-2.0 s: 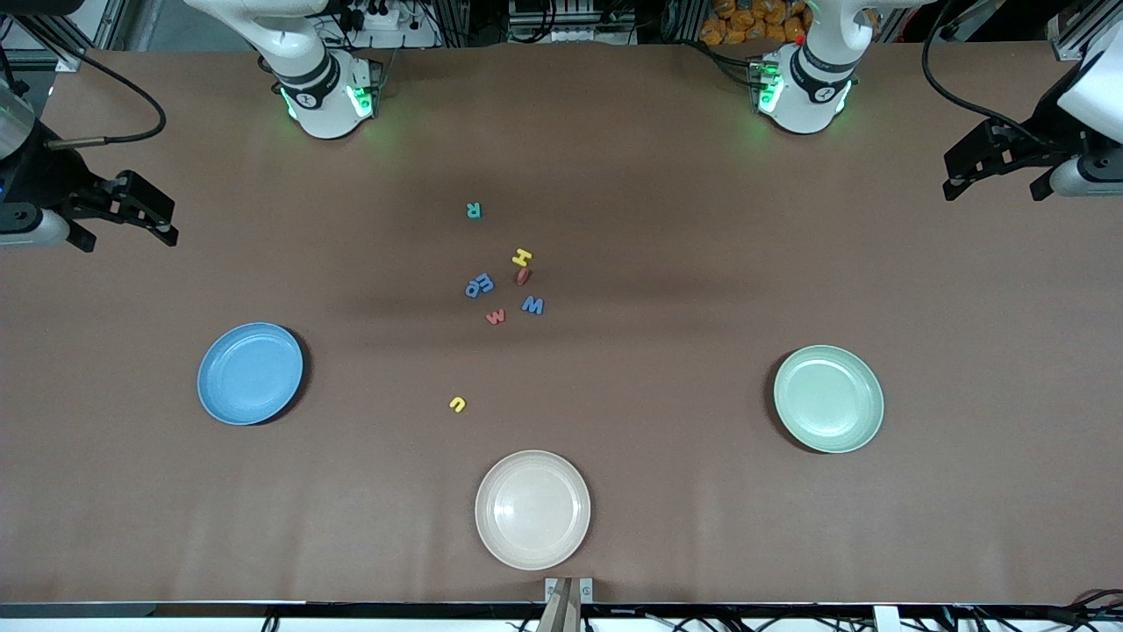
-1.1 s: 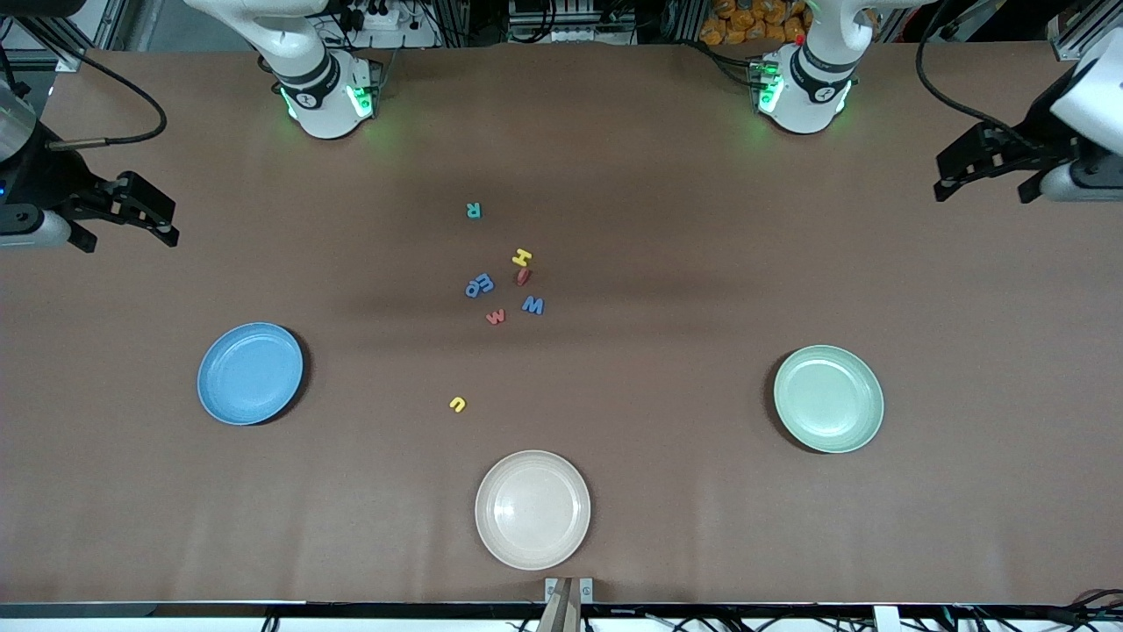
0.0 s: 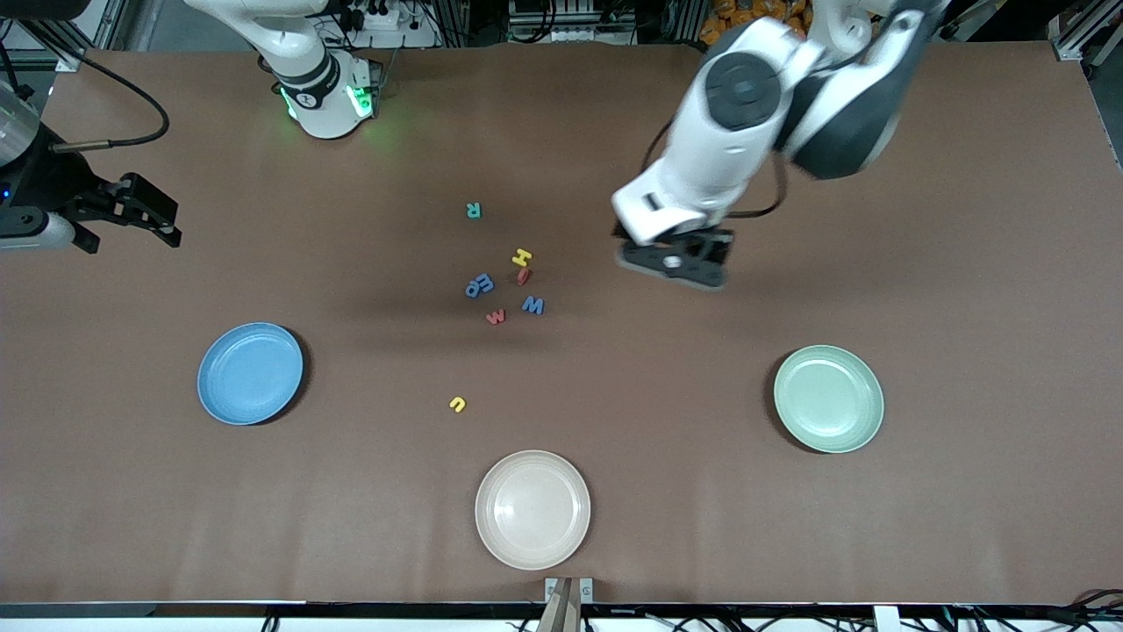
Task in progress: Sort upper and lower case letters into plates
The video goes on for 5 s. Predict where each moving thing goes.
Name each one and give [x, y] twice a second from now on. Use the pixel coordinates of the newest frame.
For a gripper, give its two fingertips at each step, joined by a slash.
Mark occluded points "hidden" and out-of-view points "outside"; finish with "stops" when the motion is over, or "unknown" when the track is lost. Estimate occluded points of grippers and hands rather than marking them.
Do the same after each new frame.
red letter Q: [523, 276] [523, 276] [523, 276] hidden hidden hidden hidden hidden hidden [819, 381] hidden
robot's left gripper: [633, 249]/[692, 266] [544, 250]/[590, 269] [521, 254]/[557, 270] [516, 261]/[549, 276] [513, 270]/[543, 282] [518, 275]/[533, 282] [519, 297]/[524, 299] [662, 401]/[668, 401] [792, 415]/[797, 415] [807, 406]/[826, 403] [754, 406]/[802, 399]
robot's right gripper: [102, 247]/[176, 241] [102, 247]/[176, 241] [102, 247]/[177, 241] [103, 247]/[177, 241] [106, 250]/[180, 244] [107, 250]/[181, 244] [109, 251]/[182, 245] [113, 253]/[186, 246] [115, 253]/[188, 246] [120, 254]/[192, 248] [227, 303]/[290, 306]

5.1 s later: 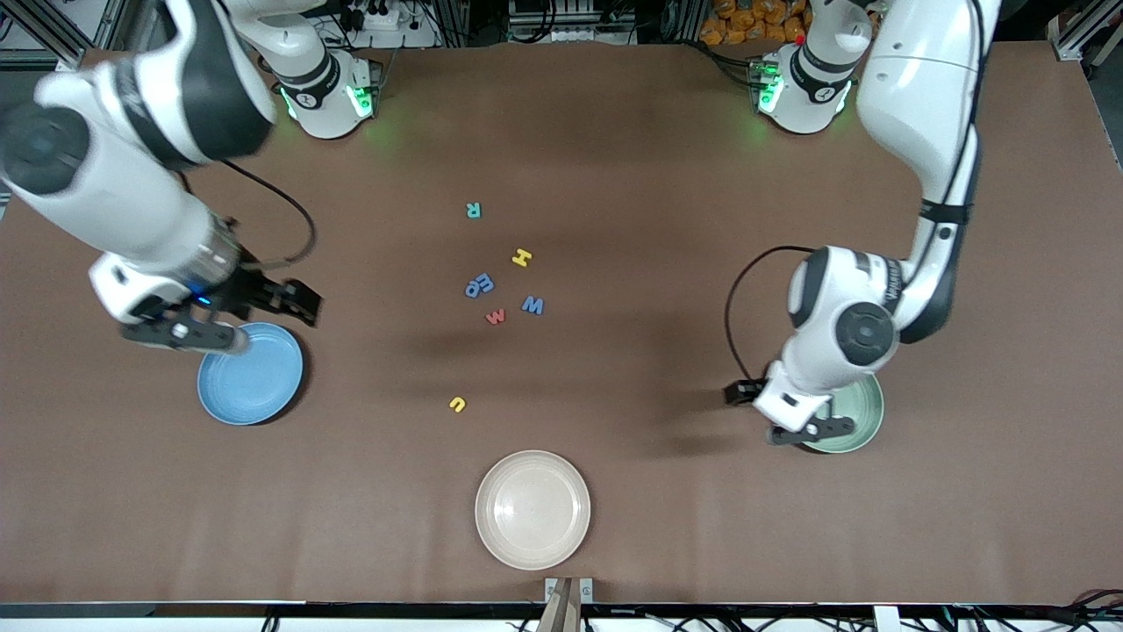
robot's left gripper: [731, 401]/[780, 394] [684, 391]/[734, 383] [694, 395]/[746, 386] [712, 397]/[766, 387] [705, 391]/[757, 382] [688, 384]/[741, 377] [628, 354]/[680, 353] [592, 338]/[642, 342] [550, 330]/[598, 343] [527, 308]/[569, 322] [509, 285]/[547, 299]
robot's right gripper: [256, 317]/[317, 322] [344, 381]/[396, 396] [382, 413]/[420, 443] [424, 407]/[457, 438] [442, 389]/[477, 417] [435, 388]/[467, 419] [438, 389]/[469, 420] [451, 399]/[469, 416] [456, 405]/[465, 413] [361, 422]/[371, 430] [272, 404]/[284, 409]

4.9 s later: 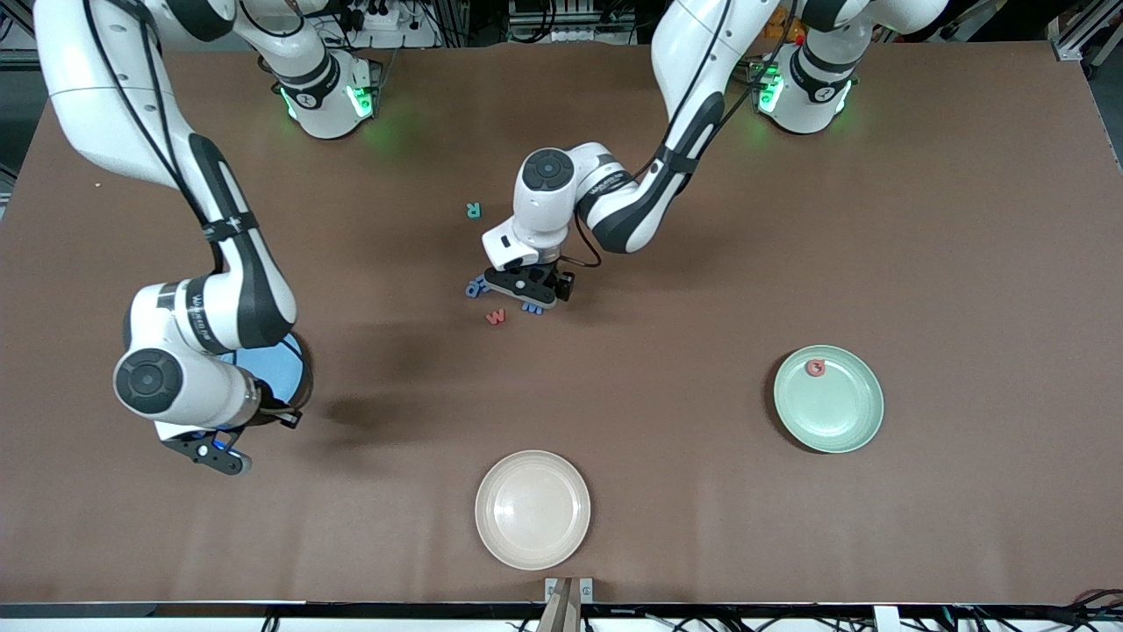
blue capital letter M: [533, 305] [533, 305] hidden [530, 316] hidden hidden hidden [828, 402] stops
robot's left gripper: [510, 287]/[548, 301] [517, 292]/[552, 304] [519, 299]/[550, 310] [524, 305]/[542, 311] [546, 329]/[568, 332] [761, 388]/[786, 388] [849, 391]/[873, 390] [833, 399]/[875, 399] [801, 387]/[858, 386] [745, 351]/[805, 350] [714, 313]/[778, 316]
robot's right gripper: [276, 406]/[289, 412] [259, 379]/[272, 383] [236, 372]/[266, 380] [220, 376]/[266, 388] [206, 379]/[256, 390] [253, 374]/[303, 384] [375, 353]/[419, 373] [452, 319]/[486, 351] [479, 300]/[502, 336] [488, 294]/[509, 330] [490, 297]/[511, 332]

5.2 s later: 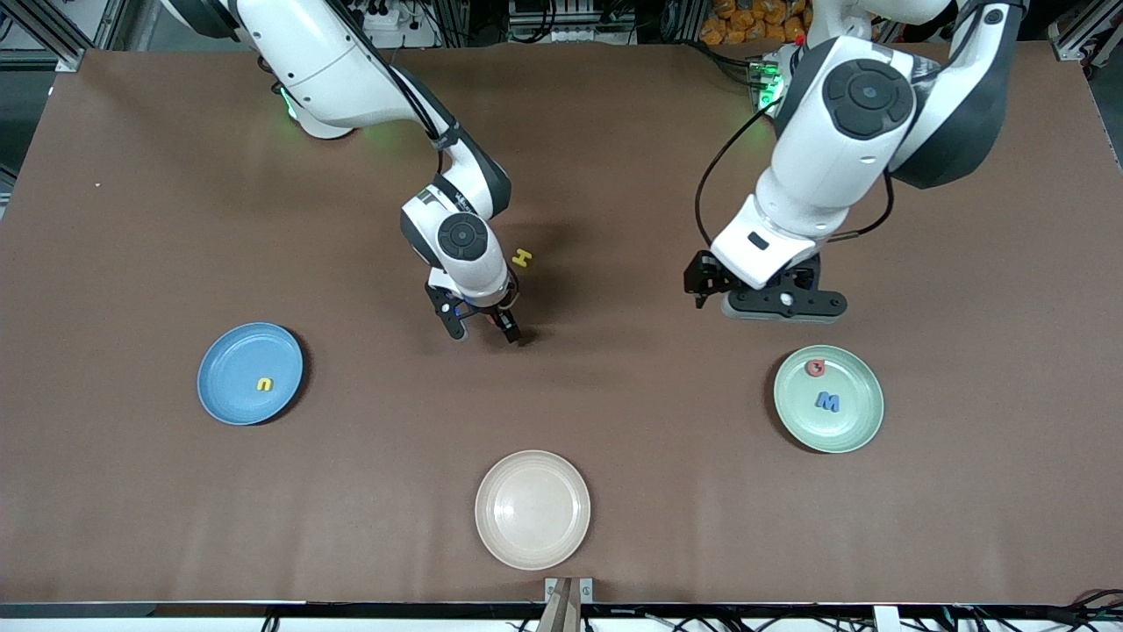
robot's left gripper: [698, 303]/[761, 306] [677, 292]/[741, 297] [662, 282]/[725, 290] [615, 254]/[675, 268] [552, 238]/[601, 258] [515, 242]/[555, 263] [507, 241]/[544, 262] [501, 243]/[537, 263] [497, 243]/[530, 263] [507, 254]/[523, 264] [560, 299]/[576, 305]
robot's right gripper: [490, 298]/[510, 333] [494, 305]/[510, 332] [491, 320]/[498, 330] [451, 346]/[458, 356] [350, 375]/[359, 385] [245, 378]/[256, 386] [215, 367]/[243, 384] [226, 361]/[265, 386] [276, 358]/[313, 387] [291, 356]/[326, 386] [333, 347]/[369, 377]

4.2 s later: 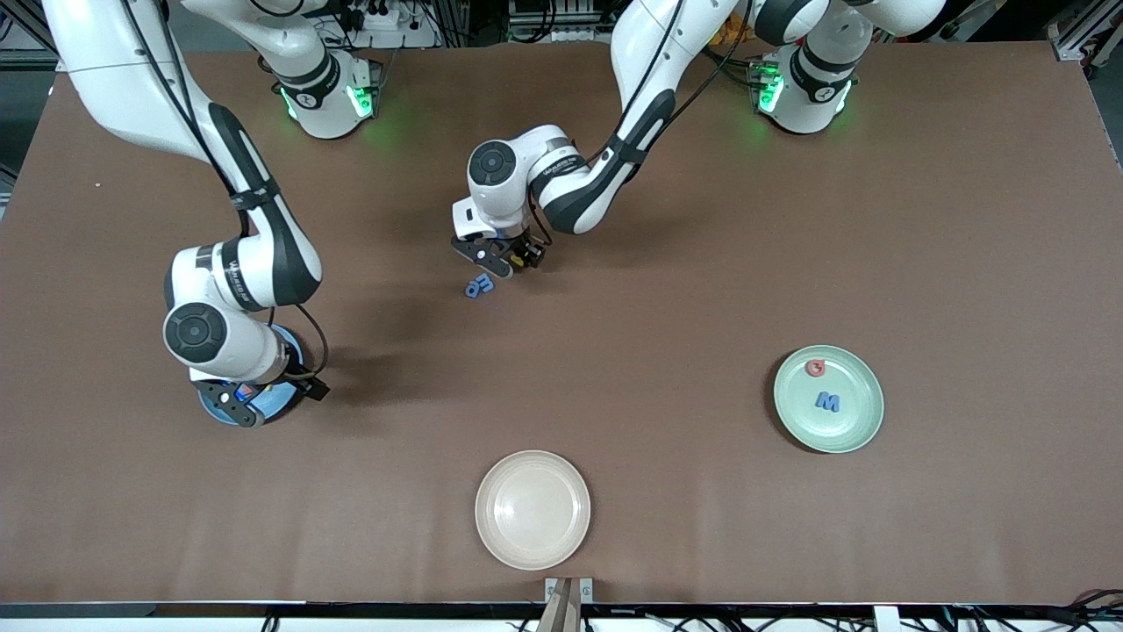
yellow capital letter H: [518, 258] hidden hidden hidden hidden [851, 395] stops
robot's left gripper: [501, 247]/[526, 262] [524, 273]/[538, 280] [615, 329]/[635, 332] [786, 389]/[807, 389] [846, 389]/[877, 388] [841, 397]/[899, 397] [824, 365]/[890, 370] [757, 328]/[822, 331] [726, 302]/[793, 308] [791, 275]/[863, 277] [871, 264]/[945, 258]
robot's right gripper: [283, 357]/[319, 386] [298, 355]/[333, 386] [371, 334]/[406, 364] [429, 307]/[467, 332] [483, 269]/[515, 298] [460, 273]/[488, 304] [469, 269]/[493, 301] [473, 262]/[497, 294] [471, 263]/[494, 295] [476, 269]/[494, 295] [484, 276]/[494, 289]

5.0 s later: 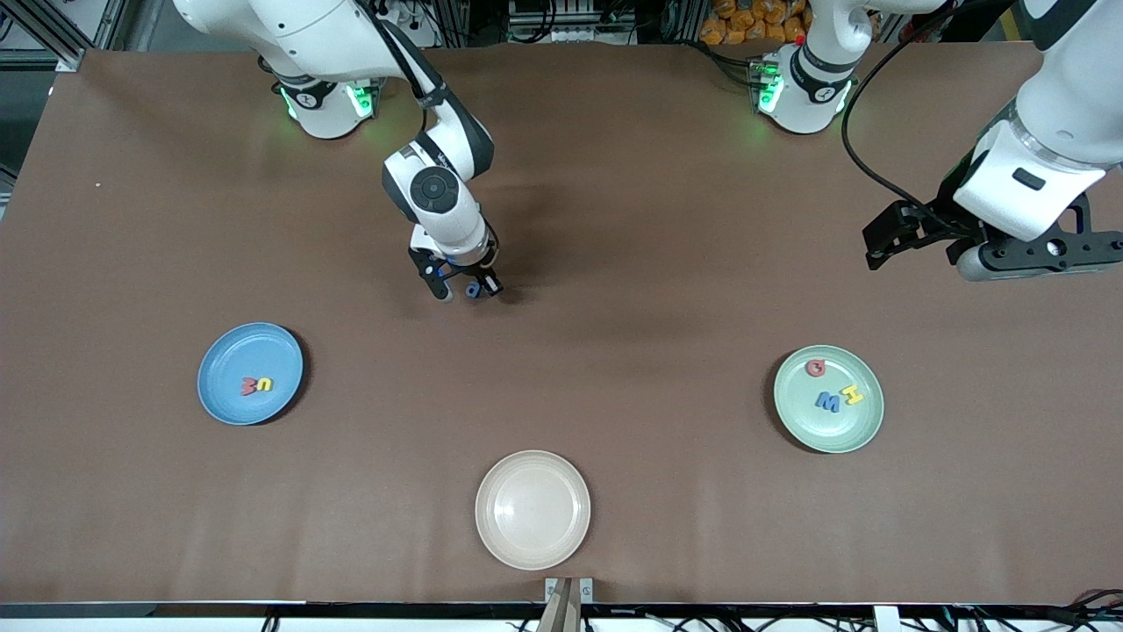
robot's left gripper: [872, 264]/[946, 258] [826, 254]/[898, 251] [669, 218]/[736, 223] [531, 203]/[586, 204] [485, 209]/[532, 207] [461, 210]/[505, 209] [456, 201]/[498, 200] [457, 208]/[495, 205] [465, 210]/[486, 208] [467, 212]/[483, 210] [473, 232]/[486, 230]
robot's right gripper: [484, 276]/[494, 290] [452, 303]/[461, 317] [359, 342]/[370, 356] [256, 346]/[271, 357] [222, 348]/[237, 358] [216, 347]/[245, 365] [235, 346]/[271, 370] [234, 345]/[270, 369] [236, 345]/[272, 369] [237, 346]/[273, 370] [279, 349]/[320, 369]

